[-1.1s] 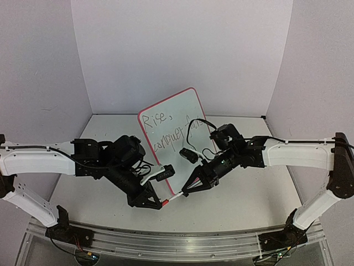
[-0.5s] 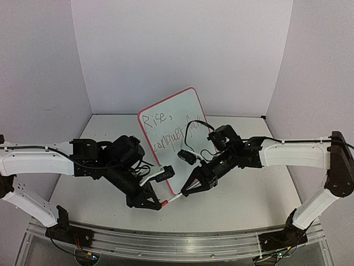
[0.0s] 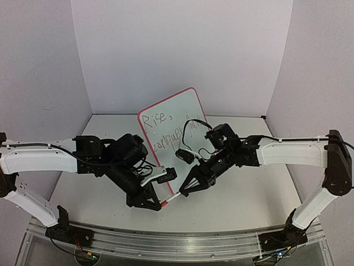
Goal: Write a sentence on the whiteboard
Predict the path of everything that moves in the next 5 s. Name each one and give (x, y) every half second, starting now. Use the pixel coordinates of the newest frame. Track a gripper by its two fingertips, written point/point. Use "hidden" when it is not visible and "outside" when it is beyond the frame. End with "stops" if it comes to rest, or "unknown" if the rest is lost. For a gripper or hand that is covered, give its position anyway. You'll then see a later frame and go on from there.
white marker pen: (181, 192) (180, 192) (180, 192) (181, 191) (183, 189) (188, 179) (188, 179) (187, 181) (183, 186) (181, 190) (200, 163)
red marker cap: (162, 205) (164, 202) (165, 201) (168, 198) (169, 196) (172, 185) (173, 186) (172, 189) (169, 194) (167, 197) (185, 167)
left gripper: (159, 210)/(161, 206) (161, 206)/(163, 202) (161, 205)/(163, 201) (164, 202)/(166, 198) (169, 191)/(170, 186) (167, 191)/(168, 187) (172, 196)/(172, 192) (172, 198)/(173, 194) (169, 203)/(170, 198) (166, 206)/(167, 202) (157, 182)/(158, 178)
right gripper: (179, 190)/(181, 193) (178, 191)/(181, 194) (178, 191)/(180, 194) (178, 189)/(180, 193) (179, 188)/(182, 191) (184, 178)/(187, 181) (185, 178)/(188, 182) (184, 180)/(187, 184) (181, 184)/(183, 188) (177, 188)/(180, 192) (197, 161)/(198, 165)

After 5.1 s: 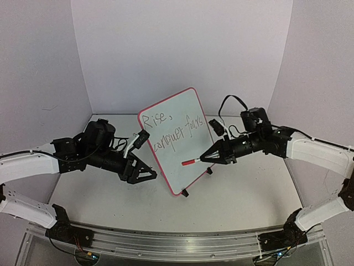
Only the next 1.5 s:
white marker pen: (202, 158) (216, 178) (215, 193) (215, 198)
red marker cap: (188, 162) (204, 183) (202, 192) (201, 196)
left gripper: (156, 178)/(157, 174) (143, 177)/(143, 174) (127, 163)/(127, 161) (106, 151)/(106, 147)
right gripper: (200, 157)/(201, 161) (211, 177)/(213, 181) (221, 170)/(234, 175) (248, 152)/(261, 158)

